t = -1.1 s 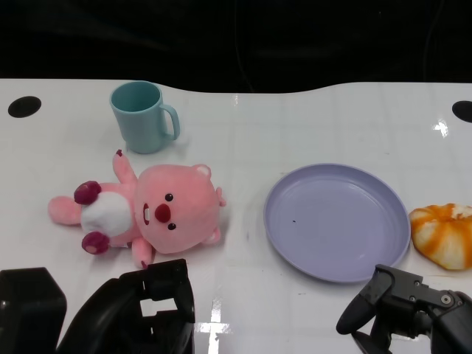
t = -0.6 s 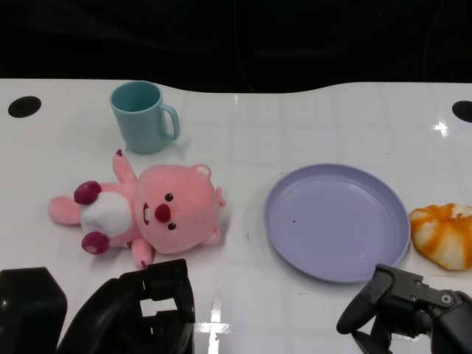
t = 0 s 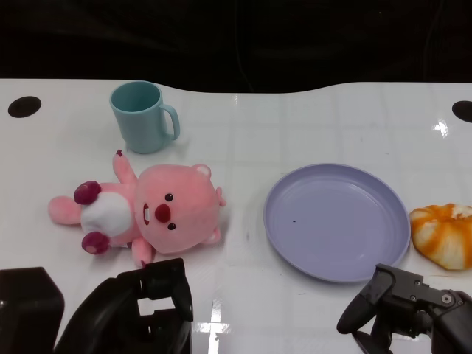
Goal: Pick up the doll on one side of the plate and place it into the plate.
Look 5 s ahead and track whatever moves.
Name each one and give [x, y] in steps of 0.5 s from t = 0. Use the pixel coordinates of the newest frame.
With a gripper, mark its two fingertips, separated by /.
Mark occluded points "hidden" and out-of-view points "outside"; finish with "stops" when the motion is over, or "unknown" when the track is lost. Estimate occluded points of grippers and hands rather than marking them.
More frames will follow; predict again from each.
pink plush doll: [145, 209] [145, 209] [145, 209] [145, 209] [145, 209] [145, 209] [145, 209] [146, 205] [150, 205] [161, 207] [179, 188]
left gripper: [187, 325]/[191, 318] [188, 295]/[201, 269] [186, 275]/[195, 207] [168, 259]/[177, 167] [141, 241]/[155, 143] [133, 234]/[147, 151] [130, 229]/[142, 168] [129, 230]/[140, 178] [132, 231]/[144, 182] [141, 231]/[155, 179] [160, 215]/[170, 159]
right gripper: [353, 333]/[340, 330] [347, 331]/[334, 328] [344, 328]/[330, 326] [345, 327]/[332, 325] [348, 327]/[335, 326] [349, 329]/[336, 328] [350, 332]/[337, 330] [350, 336]/[337, 334] stops

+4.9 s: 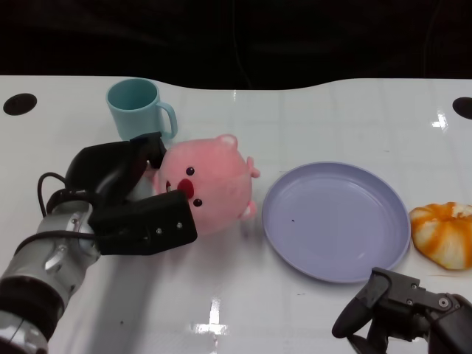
pink plush doll: [170, 192] [215, 175] [292, 169] [323, 187] [344, 204] [328, 214] stops
left gripper: [151, 218]/[162, 162] [194, 203]/[203, 146] [267, 198]/[274, 139] [299, 212]/[303, 151] [323, 223]/[329, 155] [315, 218]/[335, 128] [312, 212]/[324, 115] [299, 224]/[299, 131] [273, 246]/[277, 176] [246, 268]/[254, 226] [219, 290]/[231, 275]

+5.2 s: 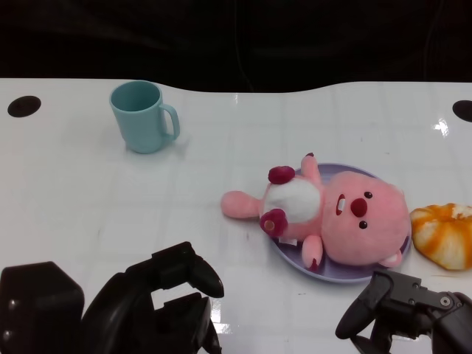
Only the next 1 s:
left gripper: [208, 299]/[221, 294] [196, 304]/[208, 299] [189, 306]/[200, 302]

